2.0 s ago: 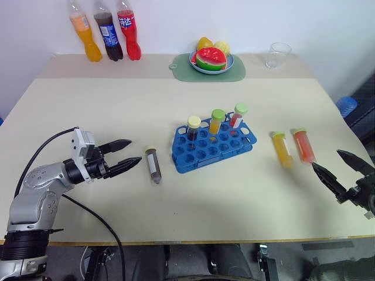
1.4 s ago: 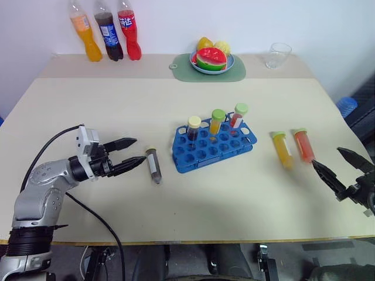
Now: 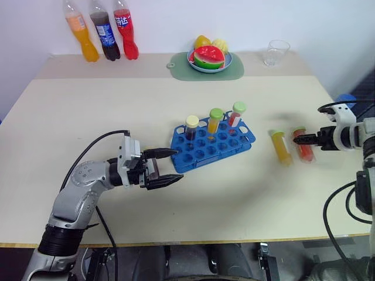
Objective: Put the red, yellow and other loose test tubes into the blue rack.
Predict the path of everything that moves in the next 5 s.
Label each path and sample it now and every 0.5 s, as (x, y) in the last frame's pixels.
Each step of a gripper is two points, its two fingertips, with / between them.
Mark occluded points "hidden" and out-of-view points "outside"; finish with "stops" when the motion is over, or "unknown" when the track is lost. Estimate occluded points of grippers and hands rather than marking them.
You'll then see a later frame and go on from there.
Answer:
red test tube with green cap: (304, 146) (305, 135) (308, 107) (271, 119) (249, 121) (248, 129) (247, 133) (245, 132) (248, 133) (246, 132) (254, 135)
yellow test tube with green cap: (281, 148) (282, 149) (282, 150) (281, 149) (281, 149) (282, 149) (282, 148) (278, 147) (282, 148) (288, 148) (296, 172)
left gripper: (179, 152)/(184, 176) (174, 152)/(182, 176) (174, 150)/(183, 173) (173, 145)/(180, 167) (172, 149)/(178, 172) (171, 149)/(177, 172) (172, 150)/(178, 172) (177, 151)/(184, 173) (179, 154)/(186, 176) stops
right gripper: (293, 140)/(297, 137) (293, 132)/(299, 128) (298, 105)/(309, 100) (262, 115)/(278, 114) (243, 118)/(256, 115) (232, 124)/(256, 119) (239, 134)/(265, 122) (278, 152)/(296, 138) (272, 136)/(277, 132) (276, 144)/(284, 136) (283, 170)/(292, 160)

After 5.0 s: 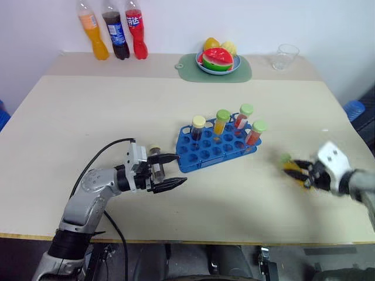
red test tube with green cap: (254, 135) (251, 134) (247, 133) (246, 132) (248, 133) (245, 132) (248, 133) (252, 134) stops
yellow test tube with green cap: (296, 172) (253, 144) (226, 131) (220, 133) (224, 141) (222, 141) (225, 141) (229, 142) stops
dark test tube with cream cap: (157, 164) (155, 165) (153, 165) (151, 165) (152, 165) (150, 165) (161, 163) (168, 162) (168, 162) (167, 162) (167, 141)
left gripper: (180, 156)/(187, 179) (182, 154)/(188, 176) (182, 152)/(187, 174) (179, 153)/(184, 175) (171, 145)/(179, 166) (161, 148)/(160, 154) (165, 147)/(162, 151) (172, 145)/(164, 147) (173, 150)/(161, 147) (172, 153)/(161, 152) (169, 129)/(170, 131)
right gripper: (283, 170)/(292, 160) (242, 141)/(257, 134) (216, 126)/(233, 121) (211, 128)/(227, 125) (206, 145)/(234, 128) (235, 179)/(247, 155) (238, 185)/(247, 159) (234, 182)/(243, 158) stops

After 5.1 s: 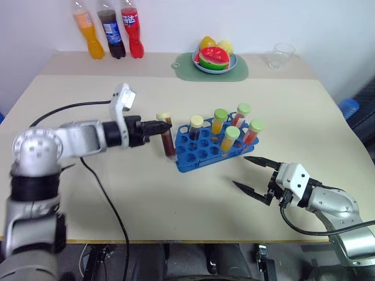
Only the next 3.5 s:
dark test tube with cream cap: (167, 135) (183, 143) (208, 139) (208, 139) (206, 141) (207, 144) (207, 147) (206, 149)
left gripper: (169, 122)/(172, 126) (185, 132)/(189, 138) (210, 128)/(214, 137) (210, 128)/(213, 139) (208, 132)/(211, 142) (199, 134)/(204, 146) (173, 135)/(182, 148) (147, 135)/(161, 150)
right gripper: (232, 181)/(243, 157) (239, 185)/(254, 164) (246, 189)/(264, 170) (249, 188)/(268, 170) (250, 188)/(270, 170) (257, 187)/(277, 169) (265, 178)/(286, 161) (273, 169)/(295, 153)

